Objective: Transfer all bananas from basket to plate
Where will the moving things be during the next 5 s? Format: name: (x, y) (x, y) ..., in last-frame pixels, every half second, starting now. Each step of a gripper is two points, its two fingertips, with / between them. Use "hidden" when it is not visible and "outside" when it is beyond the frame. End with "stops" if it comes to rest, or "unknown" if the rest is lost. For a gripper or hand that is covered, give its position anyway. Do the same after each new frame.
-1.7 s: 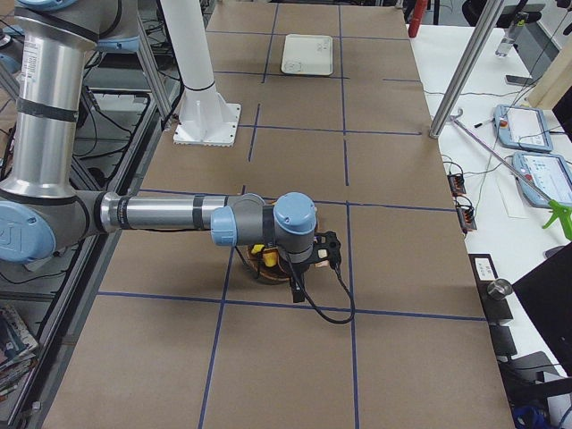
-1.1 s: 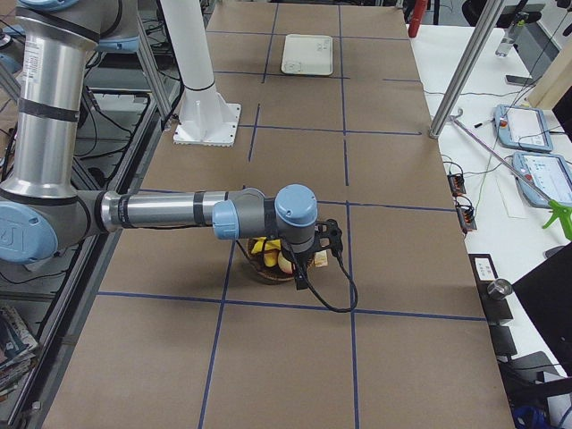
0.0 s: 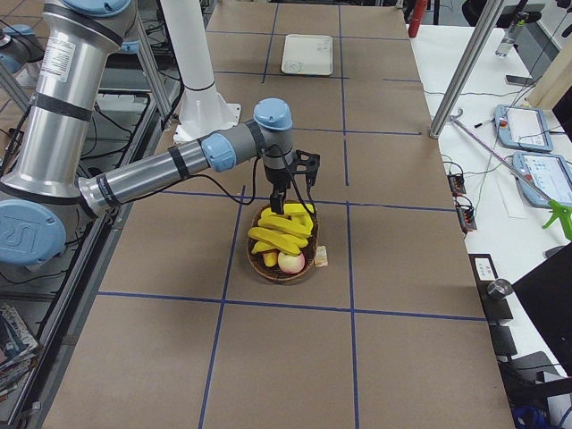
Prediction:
yellow banana: (273, 240) (275, 240) (276, 241) (277, 241) (277, 243) (281, 230) (286, 212) (292, 194) (308, 164) (315, 137) (312, 116)
robot's left gripper: outside/(302, 1) outside/(302, 1) outside/(302, 1) outside/(302, 2) outside/(302, 2) outside/(302, 2) outside/(302, 2) outside/(306, 0) outside outside/(319, 4) (327, 17)/(322, 22)
robot's right gripper: (288, 189)/(283, 213) (276, 199)/(268, 222) (270, 215)/(262, 238) (263, 228)/(256, 250) (259, 230)/(252, 250) (258, 235)/(255, 245) (259, 221)/(257, 230) (269, 189)/(267, 199) (291, 166)/(290, 175) (297, 137)/(297, 147) (294, 115)/(294, 124)

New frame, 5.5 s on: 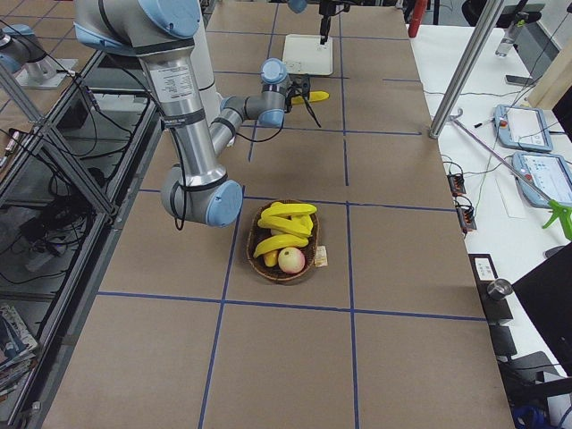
yellow banana: (308, 97) (309, 88) (308, 83) (306, 78) (305, 78) (304, 78) (304, 77) (306, 77) (311, 76) (316, 75) (317, 63)
robot's left gripper: (324, 41)/(322, 44) (321, 54)/(320, 55) (315, 64)/(315, 63) (309, 75)/(309, 73) (305, 82)/(306, 81) (303, 85)/(304, 85) (303, 85)/(304, 85) (303, 83)/(304, 83) (306, 84)/(306, 83) (316, 82)/(318, 83) (321, 71)/(323, 73)
robot's right gripper: (290, 99)/(290, 108) (292, 89)/(291, 98) (289, 80)/(289, 89) (288, 78)/(287, 87) (287, 77)/(287, 86) (286, 77)/(286, 86) (286, 77)/(286, 86) (287, 74)/(286, 88) (288, 68)/(286, 89) (287, 71)/(285, 93) (284, 81)/(281, 101)

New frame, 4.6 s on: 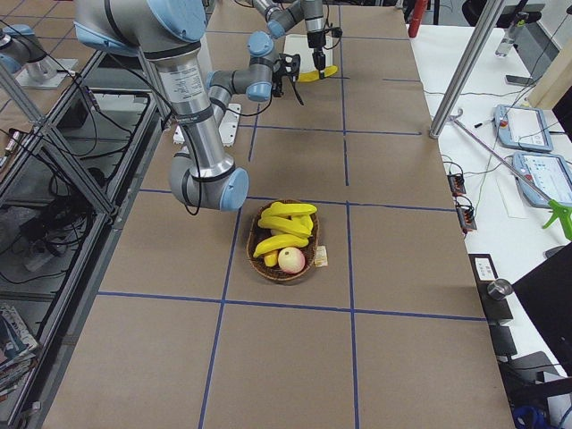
yellow banana: (317, 75) (317, 59) (316, 43) (316, 26) (314, 30) (312, 35) (310, 39) stops
robot's left gripper: (319, 80)/(321, 81) (319, 67)/(321, 69) (318, 47)/(320, 50) (320, 28)/(323, 31) (315, 32)/(317, 35) (313, 37)/(315, 40) (314, 40)/(317, 43) (314, 34)/(320, 39) (315, 30)/(320, 34) (313, 38)/(315, 42) (313, 39)/(314, 43)
robot's right gripper: (285, 73)/(283, 94) (286, 84)/(282, 103) (290, 98)/(288, 116) (294, 113)/(294, 131) (294, 121)/(294, 140) (293, 122)/(294, 140) (293, 121)/(294, 140) (293, 121)/(294, 139) (288, 132)/(291, 150) (280, 158)/(285, 177) (276, 182)/(281, 202)

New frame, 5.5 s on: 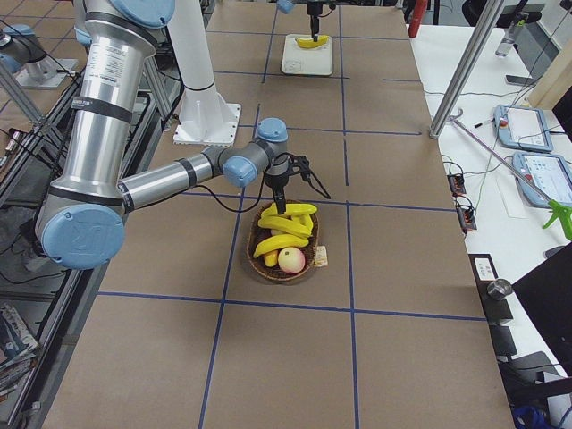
yellow banana: (289, 210) (289, 210) (288, 209) (288, 209) (287, 208) (286, 205) (286, 190) (292, 165) (298, 141) (301, 120) (298, 107)
robot's left gripper: (313, 39)/(314, 43) (312, 39)/(314, 43) (312, 39)/(314, 43) (312, 40)/(314, 43) (312, 40)/(314, 43) (312, 40)/(314, 44) (312, 40)/(314, 43) (316, 39)/(317, 42) (320, 38)/(320, 39) (323, 47)/(326, 47) (322, 64)/(328, 62)
robot's right gripper: (277, 194)/(281, 214) (279, 199)/(283, 218) (280, 201)/(284, 216) (280, 203)/(283, 217) (278, 206)/(281, 218) (277, 208)/(279, 216) (276, 192)/(278, 200) (284, 165)/(285, 173) (290, 135)/(290, 144) (287, 109)/(287, 119) (283, 94)/(282, 103)

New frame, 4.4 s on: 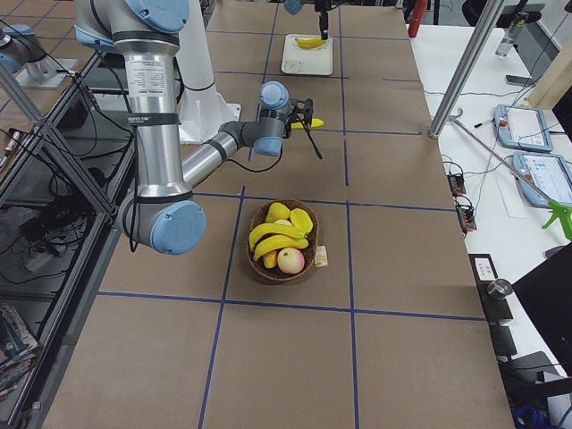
yellow banana: (302, 124) (299, 111) (296, 98) (293, 86) (293, 84) (293, 84) (293, 85) (293, 85) (294, 84) (299, 82) (303, 74)
robot's left gripper: (323, 44)/(325, 43) (323, 59)/(328, 57) (317, 74)/(322, 71) (307, 82)/(312, 80) (302, 87)/(305, 85) (301, 89)/(304, 88) (301, 90)/(303, 90) (301, 91)/(302, 90) (302, 90)/(303, 89) (307, 87)/(309, 87) (312, 82)/(315, 83)
robot's right gripper: (289, 116)/(289, 126) (283, 97)/(283, 107) (282, 89)/(282, 98) (283, 83)/(283, 92) (284, 81)/(283, 90) (284, 83)/(284, 92) (284, 83)/(284, 92) (284, 83)/(284, 92) (284, 76)/(283, 96) (283, 76)/(282, 97) (281, 77)/(278, 98)

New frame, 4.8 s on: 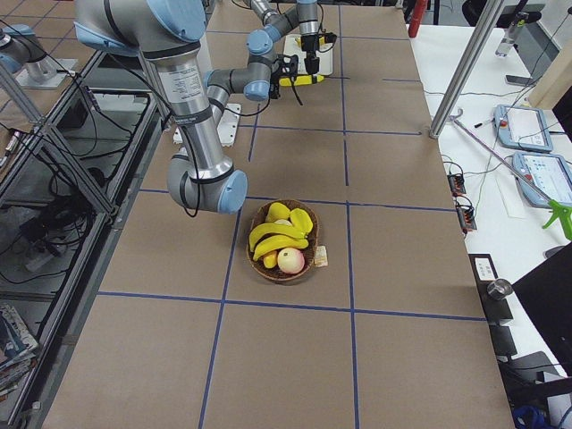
yellow banana: (302, 80) (304, 66) (306, 51) (309, 43) (312, 42) (313, 43) (313, 46) stops
robot's left gripper: (311, 85)/(314, 85) (312, 75)/(314, 77) (312, 52)/(315, 56) (320, 36)/(325, 39) (324, 34)/(329, 36) (324, 39)/(329, 41) (323, 41)/(327, 42) (322, 41)/(329, 43) (321, 32)/(333, 35) (320, 35)/(331, 37) (320, 43)/(329, 44)
robot's right gripper: (281, 76)/(279, 96) (283, 83)/(280, 103) (290, 98)/(287, 116) (293, 114)/(293, 131) (294, 121)/(296, 138) (293, 120)/(295, 138) (293, 120)/(295, 137) (292, 120)/(294, 137) (291, 125)/(293, 142) (288, 139)/(292, 157) (280, 161)/(285, 178)

